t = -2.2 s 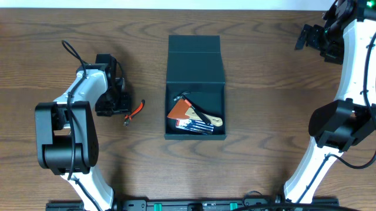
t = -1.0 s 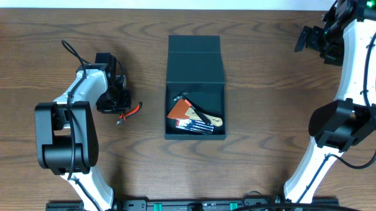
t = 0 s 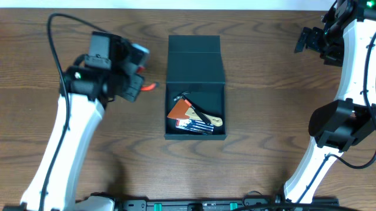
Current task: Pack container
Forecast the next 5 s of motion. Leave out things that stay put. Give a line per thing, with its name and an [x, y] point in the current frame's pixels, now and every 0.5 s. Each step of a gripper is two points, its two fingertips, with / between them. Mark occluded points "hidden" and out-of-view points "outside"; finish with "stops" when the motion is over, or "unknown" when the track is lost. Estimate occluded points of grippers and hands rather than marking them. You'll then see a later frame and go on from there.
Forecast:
red-handled pliers: [141, 81] [188, 100] [189, 103] [190, 101] stops
robot's left gripper: [135, 80]/[136, 80] [187, 85]/[187, 86] [188, 95]/[188, 95] [181, 82]/[189, 108] [92, 82]/[124, 97] [32, 118]/[65, 100] [35, 110]/[66, 94] [57, 112]/[85, 114] [64, 115]/[89, 121] [66, 117]/[89, 124] [63, 113]/[86, 121]
robot's right gripper: [296, 51]/[325, 62] [296, 55]/[324, 66] [296, 55]/[324, 66] [296, 55]/[324, 66] [296, 55]/[324, 66] [296, 55]/[324, 66] [295, 58]/[324, 69] [295, 57]/[324, 67] [295, 56]/[324, 67] [296, 55]/[325, 65] [296, 53]/[325, 63]

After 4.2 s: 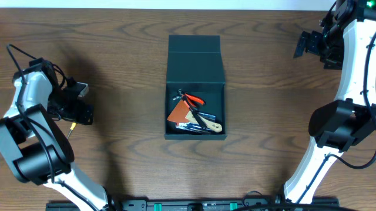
black and yellow screwdriver: [76, 121] [76, 121] [76, 121] [76, 121] [76, 121] [74, 120] [100, 107] [133, 91] [178, 98] [188, 107] [189, 109]
robot's left gripper: [66, 117]/[91, 123] [64, 114]/[87, 122] [64, 111]/[86, 118] [67, 109]/[89, 116] [70, 112]/[88, 117] [75, 115]/[82, 117] [85, 117]/[86, 117] [120, 75]/[122, 76] [191, 96]/[191, 97] [196, 104]/[196, 109] [185, 89]/[190, 112]

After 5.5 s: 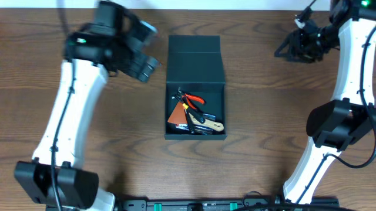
robot's left gripper: [125, 51]/[151, 67] [139, 70]/[144, 70] [150, 73]/[151, 73] [162, 69]/[164, 69] [166, 69]/[167, 69] [166, 70]/[167, 70] [166, 72]/[166, 72] [165, 64]/[166, 64] [170, 54]/[170, 54] [147, 57]/[147, 57] [150, 66]/[150, 66]
robot's right gripper: [275, 55]/[281, 57] [244, 54]/[244, 54] [236, 66]/[236, 66] [228, 66]/[228, 66] [223, 64]/[223, 64] [226, 67]/[226, 67] [218, 69]/[218, 69] [219, 65]/[219, 65] [221, 62]/[221, 62] [230, 59]/[230, 59] [229, 65]/[229, 65]

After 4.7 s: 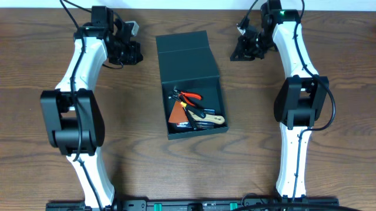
dark box with hinged lid: [190, 85] [190, 85] [190, 85] [190, 84] [192, 80] [195, 73] [198, 71] [198, 94] [198, 110] stops
robot's left gripper: [142, 59]/[142, 59] [154, 67]/[154, 67] [155, 67]/[156, 67] [153, 71]/[153, 71] [166, 76]/[166, 76] [168, 70]/[168, 70] [170, 55]/[171, 55] [173, 75]/[173, 75] [148, 73]/[149, 73] [160, 76]/[160, 76] [167, 80]/[168, 81]
robot's right gripper: [232, 59]/[232, 59] [224, 64]/[224, 64] [213, 65]/[213, 65] [213, 65]/[213, 65] [212, 63]/[212, 63] [213, 67]/[213, 67] [216, 58]/[216, 58] [227, 59]/[227, 59] [265, 51]/[265, 51] [280, 38]/[280, 38] [244, 77]/[244, 77]

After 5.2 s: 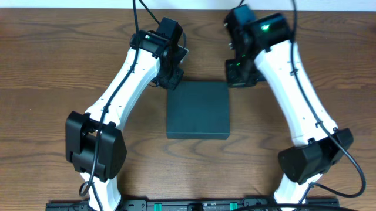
robot's left gripper: [168, 83]/[168, 83] [168, 84]/[168, 84] [168, 89]/[169, 89] [168, 92]/[168, 92] [168, 93]/[169, 93] [137, 72]/[159, 80] [60, 60]/[94, 60] [65, 87]/[102, 88] [66, 114]/[102, 113] stops
robot's right gripper: [238, 86]/[238, 86] [216, 115]/[216, 115] [215, 121]/[215, 121] [215, 121]/[215, 121] [215, 120]/[215, 120] [232, 73]/[239, 73] [300, 40]/[328, 48] [294, 63]/[325, 70] [278, 112]/[310, 119] [279, 112]/[311, 119] [277, 117]/[309, 123]

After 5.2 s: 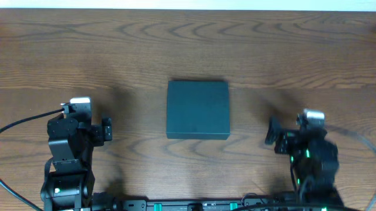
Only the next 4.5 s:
robot's left gripper: [65, 114]/[101, 113] [66, 114]/[101, 113] [66, 114]/[101, 113] [66, 114]/[101, 113] [66, 114]/[101, 113] [66, 114]/[101, 113] [82, 124]/[119, 127] [99, 113]/[132, 118] [109, 116]/[140, 123] [109, 116]/[140, 123]
robot's right gripper: [271, 117]/[304, 120] [267, 115]/[300, 115] [264, 118]/[297, 116] stops

